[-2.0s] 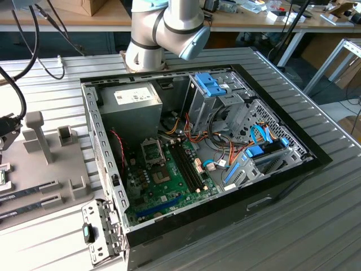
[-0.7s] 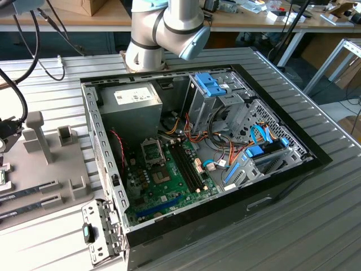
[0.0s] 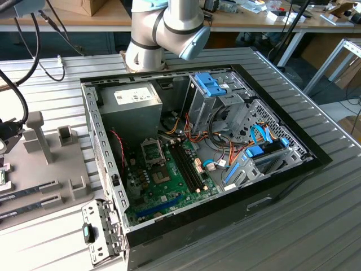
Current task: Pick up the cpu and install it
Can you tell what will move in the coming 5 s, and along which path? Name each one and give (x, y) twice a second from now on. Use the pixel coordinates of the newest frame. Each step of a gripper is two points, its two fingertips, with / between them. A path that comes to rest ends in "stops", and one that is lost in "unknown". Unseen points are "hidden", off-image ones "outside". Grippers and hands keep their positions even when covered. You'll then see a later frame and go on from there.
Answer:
gripper: outside outside (0, 164)/outside (1, 165)/(0, 165) (1, 166)/(0, 166) (1, 166)/(0, 166) (1, 166)/(0, 166) (7, 164)/outside (12, 163)/outside (14, 163)/outside (12, 164)/outside

